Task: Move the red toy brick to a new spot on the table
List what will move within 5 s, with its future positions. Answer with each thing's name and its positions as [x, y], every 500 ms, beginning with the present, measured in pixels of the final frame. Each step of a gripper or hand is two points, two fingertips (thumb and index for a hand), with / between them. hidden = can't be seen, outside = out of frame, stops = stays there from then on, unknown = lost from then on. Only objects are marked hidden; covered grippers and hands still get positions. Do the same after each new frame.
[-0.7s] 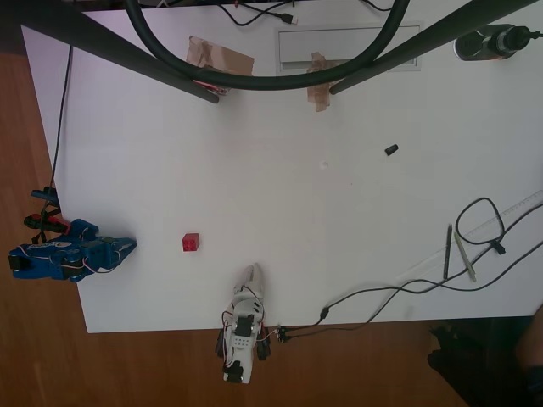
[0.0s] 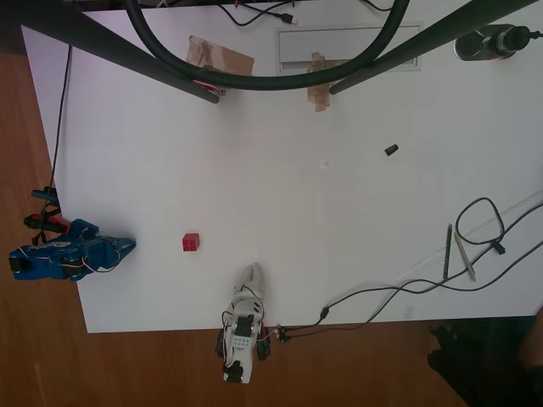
red toy brick: [191, 242] [191, 242] [191, 242] [191, 242] [191, 242] [191, 242] [191, 242] [191, 247] [191, 259] [157, 297] [123, 332]
human hand: outside outside outside outside outside outside outside outside [122, 2]/[127, 14] [81, 30]/[87, 41] [39, 58]/[47, 69]
gripper: [138, 241]/[138, 241] [138, 241]/[138, 241] [138, 241]/[138, 241] [142, 243]/[142, 243] [166, 250]/[167, 246] [186, 249]/[189, 234] [192, 253]/[194, 236] [191, 249]/[192, 239] [192, 261]/[194, 252] [155, 327]/[163, 320] [110, 341]/[121, 337]

